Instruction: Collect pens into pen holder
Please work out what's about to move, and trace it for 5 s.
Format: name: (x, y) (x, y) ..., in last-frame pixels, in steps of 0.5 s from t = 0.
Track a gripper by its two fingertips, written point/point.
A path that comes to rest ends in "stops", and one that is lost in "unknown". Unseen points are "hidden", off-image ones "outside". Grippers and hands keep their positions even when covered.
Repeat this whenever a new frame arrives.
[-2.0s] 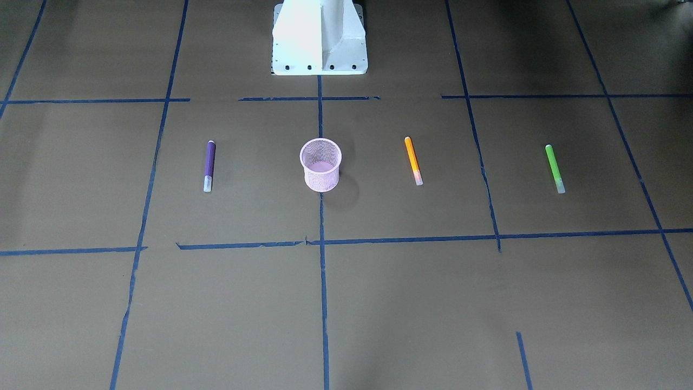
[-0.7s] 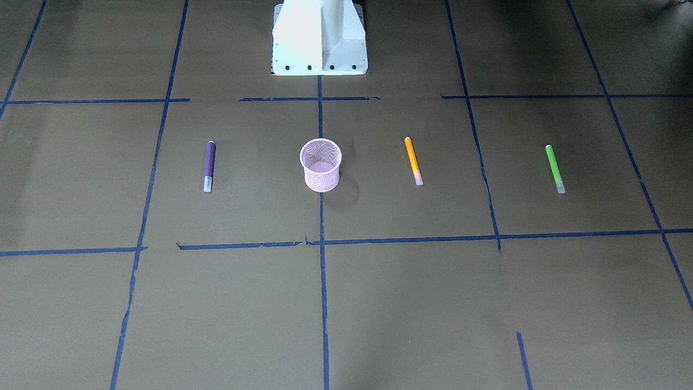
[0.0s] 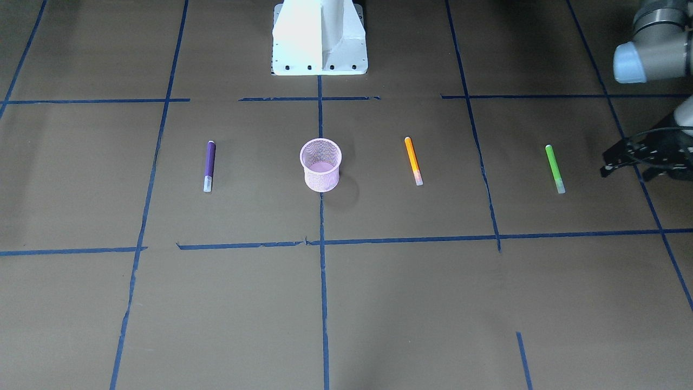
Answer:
green pen: (554, 169) (554, 169) (554, 169) (554, 169) (554, 169) (554, 169) (521, 174) (486, 179) (448, 180) (402, 175) (355, 170)
robot's left gripper: (642, 179)/(603, 174) (591, 184)/(555, 184) (579, 183)/(547, 183) (574, 183)/(545, 182) (568, 183)/(547, 183) (563, 183)/(549, 183) (555, 190)/(548, 189) (518, 195)/(510, 193) (430, 188)/(422, 185) (345, 171)/(336, 168) (324, 168)/(316, 166)

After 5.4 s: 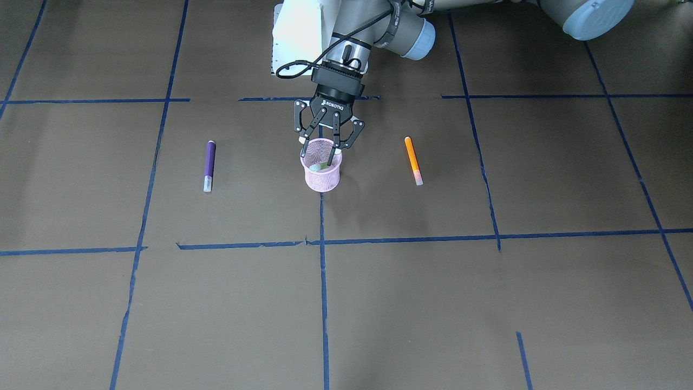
robot's left gripper: (325, 164)/(305, 157) (340, 151)/(299, 136) (400, 142)/(358, 131) (433, 129)/(390, 117) (435, 128)/(392, 116) (435, 127)/(392, 115) (435, 126)/(392, 114) (434, 126)/(391, 113) (434, 126)/(391, 114) (440, 124)/(397, 114) (441, 123)/(399, 113)
robot's right gripper: outside outside outside outside outside outside outside outside outside outside (72, 220)/(63, 224)

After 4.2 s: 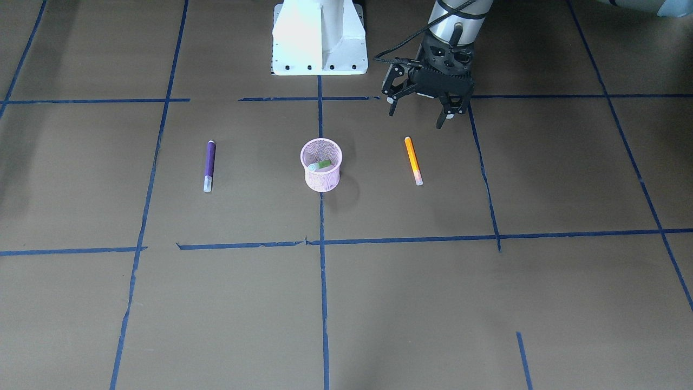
yellow pen: hidden hidden (144, 204) (207, 183) (279, 159) (297, 153) (308, 154) (315, 159) (321, 164) stops
robot's left gripper: (436, 126)/(393, 114) (441, 123)/(398, 113) (441, 124)/(399, 114) (441, 124)/(399, 114) (441, 125)/(398, 116) (440, 125)/(398, 115) (440, 124)/(397, 115) (440, 124)/(397, 115) (438, 133)/(397, 128) (434, 154)/(398, 154) (431, 170)/(397, 173)
robot's right gripper: outside outside (117, 216)/(109, 220) (227, 190)/(219, 193) (289, 159)/(281, 160) (307, 154)/(299, 155) (322, 154)/(304, 157) (329, 153)/(289, 157) (286, 170)/(242, 172) (238, 179)/(190, 184) (229, 185)/(182, 192)

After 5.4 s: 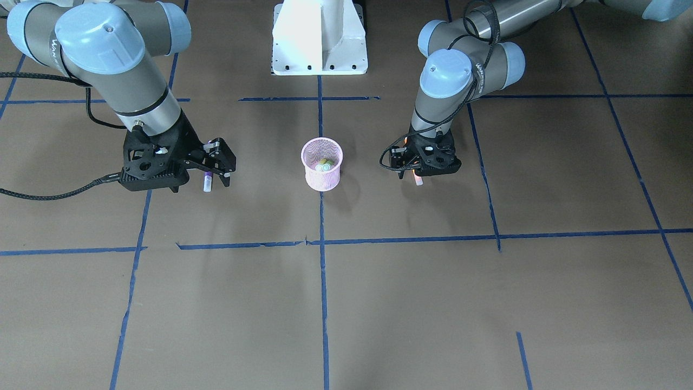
orange pen: (414, 160) (414, 160) (408, 160) (392, 157) (375, 155) (359, 155) (343, 159) (328, 162) stops
robot's left gripper: (428, 172)/(401, 175) (424, 171)/(404, 173) (420, 170)/(405, 172) (413, 170)/(406, 170) (392, 166)/(385, 165) (354, 157)/(346, 155) (341, 165)/(333, 163) (328, 163)/(312, 159) (344, 157)/(303, 143) (410, 162)/(369, 152) (442, 161)/(400, 151)

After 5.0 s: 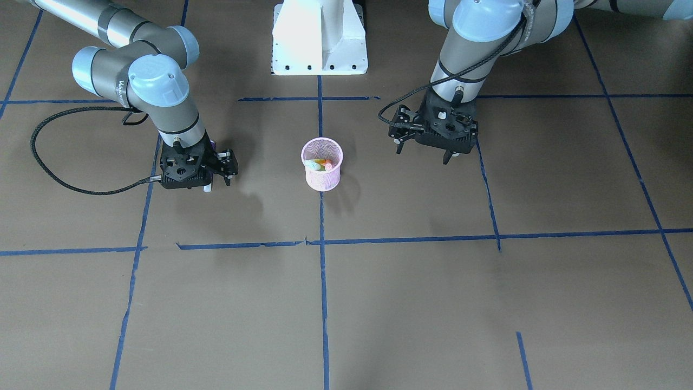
purple pen: (209, 166) (209, 166) (209, 166) (212, 163) (217, 160) (231, 158) (255, 149) (279, 140) (299, 136) (309, 146) (321, 159)
robot's right gripper: (231, 185)/(194, 189) (223, 183)/(194, 186) (216, 182)/(197, 183) (214, 179)/(207, 180) (224, 172)/(217, 173) (240, 170)/(231, 172) (269, 158)/(261, 159) (295, 137)/(287, 138) (304, 142)/(295, 143) (313, 148)/(305, 149) (324, 153)/(315, 154)

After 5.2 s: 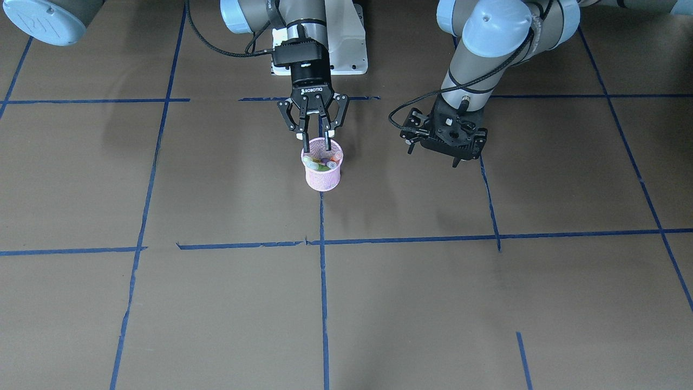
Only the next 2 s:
robot's left gripper: (452, 164)/(411, 151) (463, 165)/(421, 154) (516, 169)/(472, 160) (634, 172)/(587, 160) outside
robot's right gripper: (331, 152)/(312, 154) (334, 153)/(291, 157) (285, 164)/(238, 166) (148, 195)/(96, 207) outside

